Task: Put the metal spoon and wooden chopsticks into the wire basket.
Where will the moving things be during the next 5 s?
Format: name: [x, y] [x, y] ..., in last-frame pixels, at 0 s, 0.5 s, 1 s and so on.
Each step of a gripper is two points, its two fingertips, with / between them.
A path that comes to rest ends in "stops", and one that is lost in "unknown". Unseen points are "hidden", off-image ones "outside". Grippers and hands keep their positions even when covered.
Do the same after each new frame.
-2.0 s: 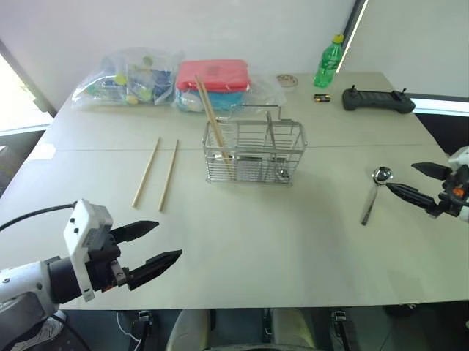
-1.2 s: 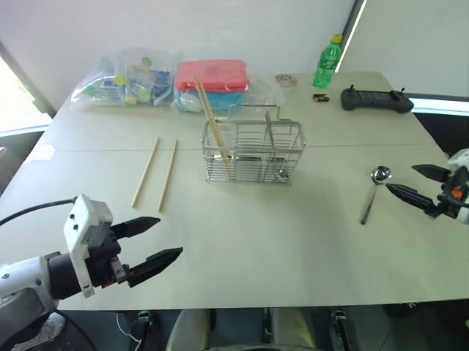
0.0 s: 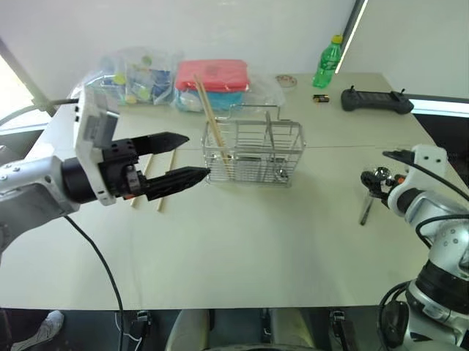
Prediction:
metal spoon: [375, 192] [366, 190] [365, 166] [364, 135] [309, 61] [272, 97] [279, 139] [279, 139] [283, 139] stops
wooden chopstick: [146, 173] [137, 174] [135, 175] [133, 175] [136, 174] [136, 174] [136, 174] [136, 174] [139, 172] stops
wooden chopstick: [169, 175] [160, 177] [159, 178] [157, 178] [159, 177] stops
left gripper: [189, 138]/[210, 170] [207, 165]/[221, 207] [207, 168]/[220, 209] [206, 164]/[219, 203] [198, 157]/[215, 192] [188, 151]/[208, 185] [175, 149]/[193, 177] [143, 165]/[144, 173] [152, 152]/[151, 156] [157, 154]/[156, 159] [151, 155]/[149, 159]
right gripper: [381, 174]/[363, 175] [362, 189]/[356, 191] [364, 162]/[359, 164] [365, 131]/[360, 133] [310, 54]/[304, 56] [274, 83]/[264, 86] [293, 92]/[266, 102] [303, 121]/[285, 149] [310, 129]/[290, 157] [319, 122]/[295, 145] [324, 119]/[298, 140]

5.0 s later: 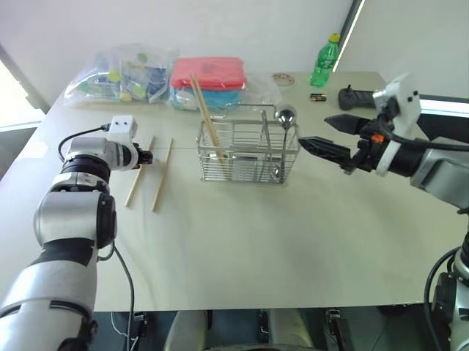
wooden chopstick: [140, 172] [140, 161] [163, 117] [205, 94] [229, 89] [223, 112] [222, 116] stops
wooden chopstick: [162, 175] [162, 175] [163, 175] [163, 175] [163, 175] [162, 175] [162, 175] [165, 174] [166, 175] [150, 81] [202, 71]
left gripper: [151, 155]/[149, 159] [145, 144]/[145, 148] [166, 102]/[166, 106] [208, 81]/[209, 84] [225, 59]/[227, 62] [172, 26]/[178, 31] [173, 112]/[174, 117] [182, 149]/[182, 154] [171, 151]/[170, 155] [148, 58]/[149, 62] [206, 26]/[208, 29]
right gripper: [324, 119]/[298, 140] [326, 125]/[300, 145] [331, 133]/[306, 155] [337, 133]/[311, 156] [341, 133]/[314, 155] [340, 138]/[315, 159] [335, 138]/[310, 159] [335, 134]/[309, 154] [336, 135]/[310, 154] [338, 133]/[311, 152] [339, 130]/[314, 149]

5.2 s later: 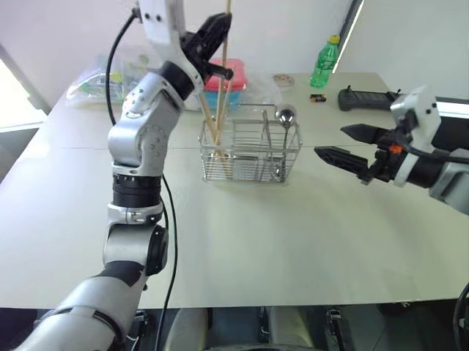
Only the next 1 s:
wooden chopstick: [223, 67] [215, 90] [206, 110]
left gripper: [229, 13]/[231, 16] [206, 55]/[220, 65] [182, 95]/[208, 112]
right gripper: [340, 129]/[314, 148] [346, 138]/[320, 158] [348, 147]/[322, 167]

